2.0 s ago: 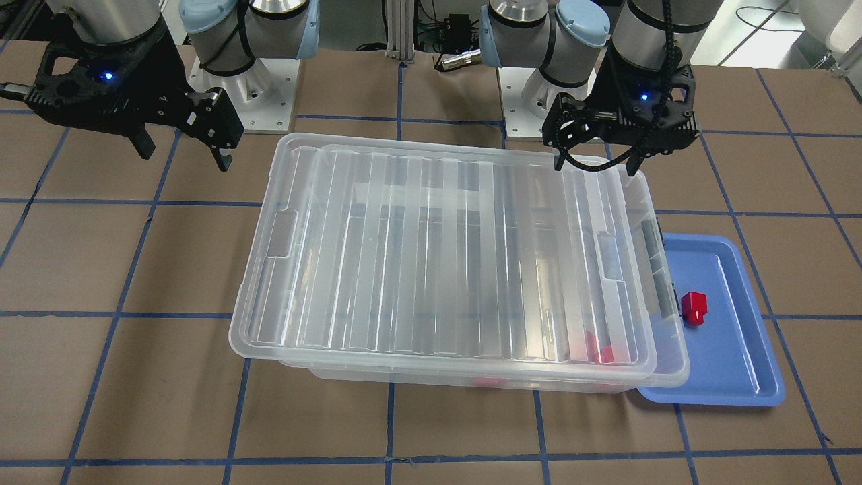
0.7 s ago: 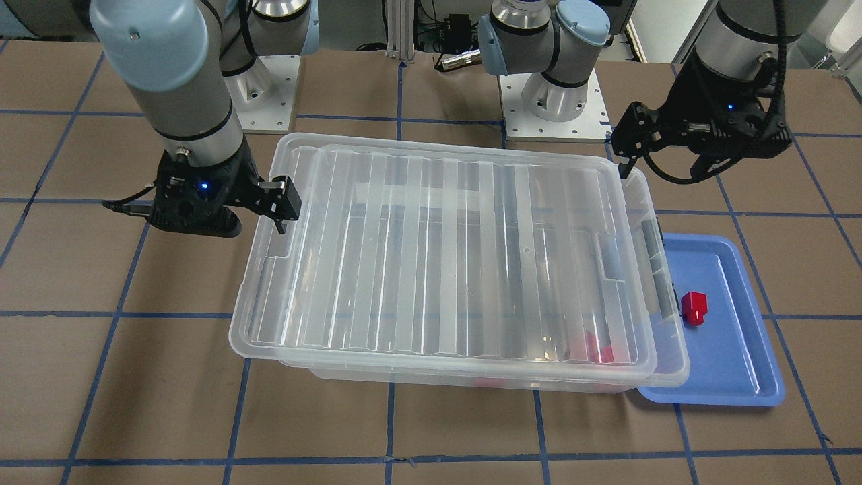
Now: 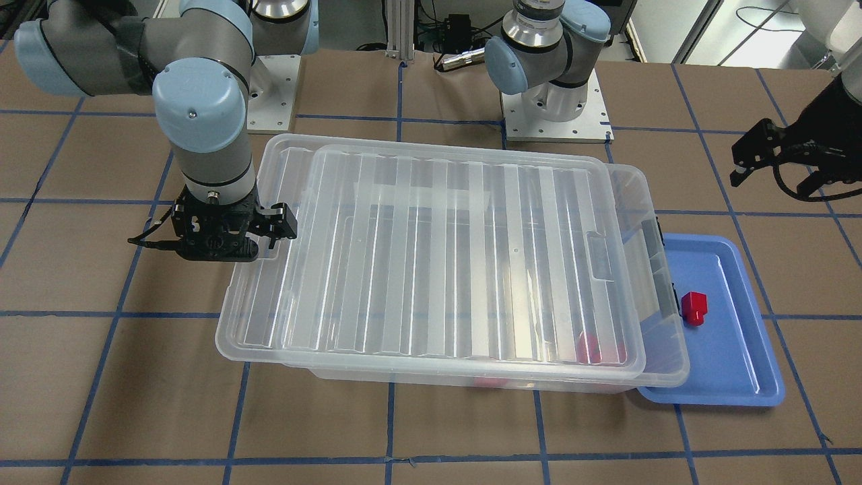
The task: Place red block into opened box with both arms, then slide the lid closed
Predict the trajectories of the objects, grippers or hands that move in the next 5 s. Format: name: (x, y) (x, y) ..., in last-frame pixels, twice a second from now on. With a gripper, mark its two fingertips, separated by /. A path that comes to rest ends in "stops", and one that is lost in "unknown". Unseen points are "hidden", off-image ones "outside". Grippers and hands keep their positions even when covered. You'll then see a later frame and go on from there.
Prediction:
clear plastic lid: (434, 252) (418, 251) (401, 250) (384, 249) (361, 248) (340, 246) (329, 245) stops
red block: (694, 307) (694, 307) (694, 307) (694, 307) (694, 307) (698, 308) (712, 302) (732, 282) (751, 262) (712, 264) (661, 270)
robot's left gripper: (794, 195)/(733, 184) (806, 230)/(752, 215) (766, 276)/(718, 262) (742, 297)/(700, 285) (726, 305)/(686, 296) (717, 308)/(682, 302) (709, 308)/(693, 306) (746, 304)/(728, 301) (762, 265)/(740, 261) (674, 241)/(652, 238) (623, 258)/(604, 254)
robot's right gripper: (269, 244)/(210, 242) (247, 246)/(187, 242) (226, 248)/(165, 241) (206, 248)/(144, 241) (183, 247)/(120, 241) (153, 237)/(88, 234) (146, 236)/(81, 232) (144, 208)/(73, 207) (178, 165)/(102, 167) (232, 170)/(156, 172) (239, 168)/(165, 170)

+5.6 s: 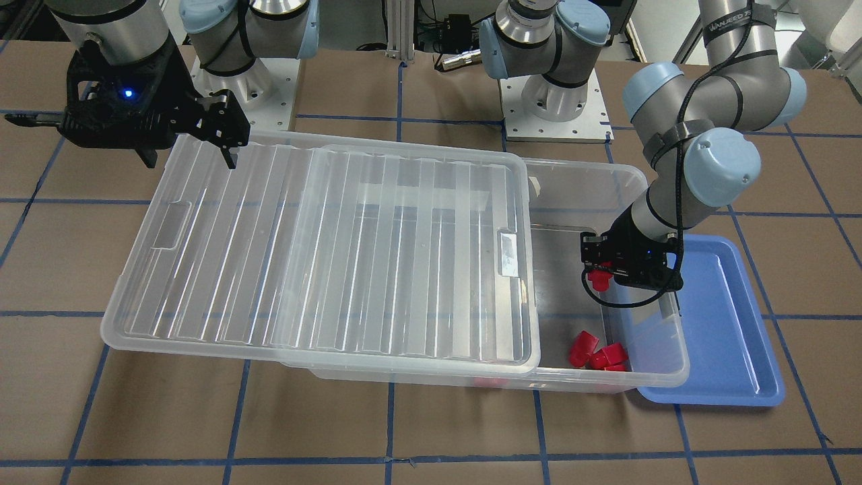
red block: (599, 278) (594, 281) (589, 285) (584, 288) stops
robot's left gripper: (604, 271)/(586, 268) (594, 275)/(577, 272) (590, 279)/(573, 277) (587, 282)/(571, 279) (601, 280)/(561, 275) (611, 272)/(563, 265) (636, 241)/(583, 234) (662, 191)/(604, 184) (636, 158)/(574, 153) (615, 144)/(554, 137) (614, 145)/(553, 138)
robot's right gripper: (230, 164)/(157, 162) (230, 163)/(157, 161) (230, 163)/(156, 161) (228, 163)/(155, 161) (228, 162)/(155, 160) (216, 164)/(141, 161) (108, 165)/(29, 161) (47, 169)/outside (92, 206)/(29, 200) (131, 219)/(72, 212) (154, 225)/(96, 218)

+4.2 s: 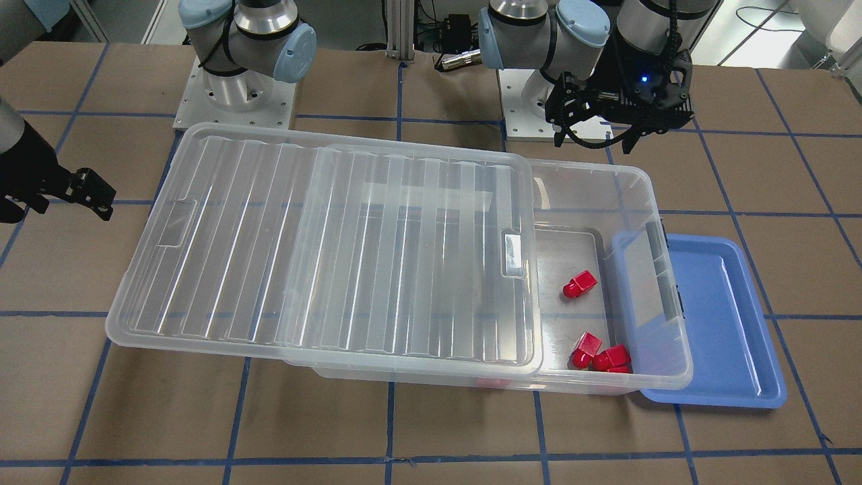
clear plastic lid: (334, 245) (334, 245) (334, 245) (334, 245) (337, 245) (377, 248) (417, 250) (446, 253) (455, 254) stops
robot's right gripper: (106, 214)/(47, 207) (145, 222)/(87, 215) (153, 226)/(94, 220) (133, 227)/(71, 223) (144, 232)/(85, 229) (177, 238)/(118, 237) (219, 245)/(161, 247) (250, 246)/(191, 247) (257, 248)/(199, 250) (243, 236)/(179, 237) (223, 162)/(150, 163)

